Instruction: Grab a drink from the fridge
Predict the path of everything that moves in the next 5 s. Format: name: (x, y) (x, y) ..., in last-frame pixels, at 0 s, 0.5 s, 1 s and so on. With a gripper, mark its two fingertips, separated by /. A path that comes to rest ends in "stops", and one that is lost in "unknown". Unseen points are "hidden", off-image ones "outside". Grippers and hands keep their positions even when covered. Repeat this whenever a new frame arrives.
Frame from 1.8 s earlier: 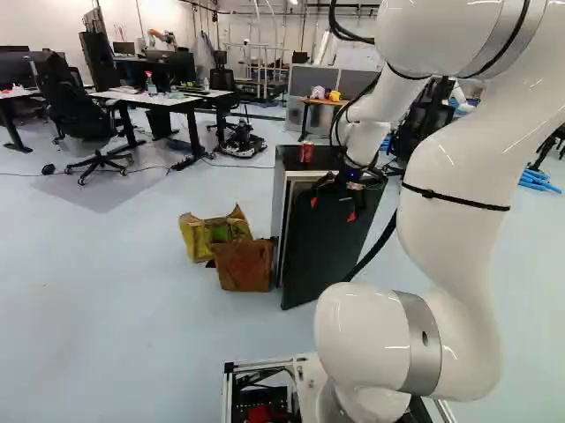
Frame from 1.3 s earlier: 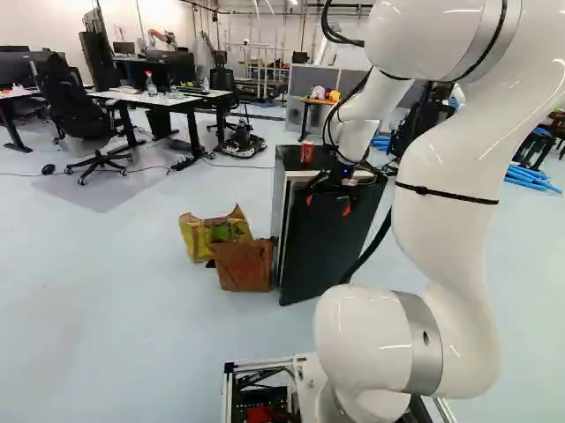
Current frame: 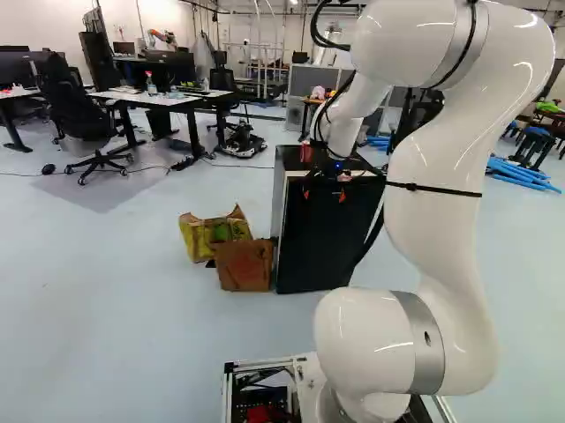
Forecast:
robot's right gripper: (306, 197)/(338, 200) (308, 195)/(340, 196) (310, 192)/(340, 192) (310, 191)/(341, 190) (311, 196)/(342, 195) (311, 200)/(344, 199) (309, 197)/(342, 196) (301, 189)/(334, 186) (301, 176)/(333, 174) (302, 162)/(335, 162) (303, 158)/(335, 159)

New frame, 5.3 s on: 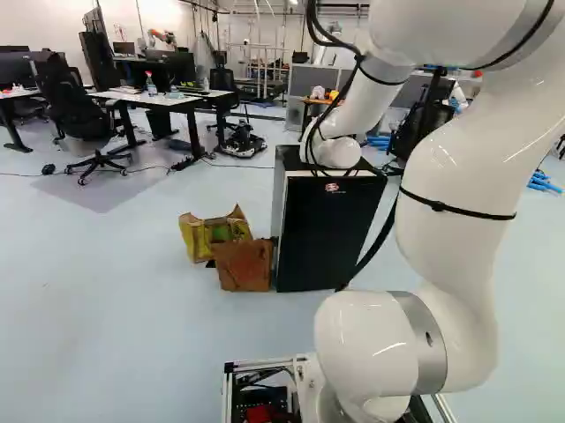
robot's right gripper: (303, 156)/(334, 157) (301, 153)/(332, 154) (300, 151)/(330, 152) (299, 150)/(328, 151) (299, 147)/(327, 148) (298, 146)/(326, 147) (298, 146)/(326, 147) (296, 146)/(324, 147) (302, 145)/(317, 146) (305, 142)/(315, 143) (306, 134)/(317, 135)

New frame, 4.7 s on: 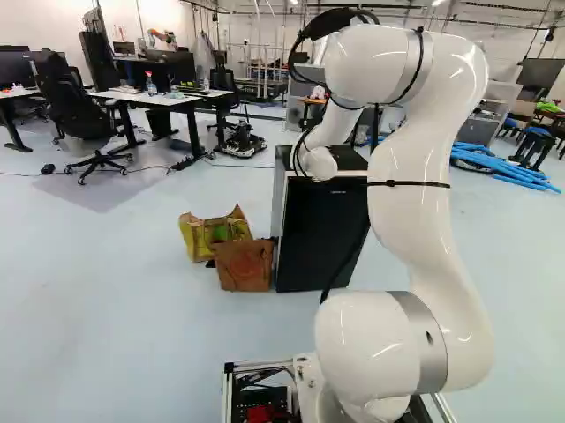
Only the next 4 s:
robot's right gripper: (305, 139)/(316, 140) (306, 134)/(317, 134) (305, 134)/(317, 135) (304, 136)/(316, 137) (303, 142)/(315, 142) (301, 154)/(314, 154) (300, 169)/(314, 169) (300, 182)/(314, 182) (300, 189)/(314, 189)

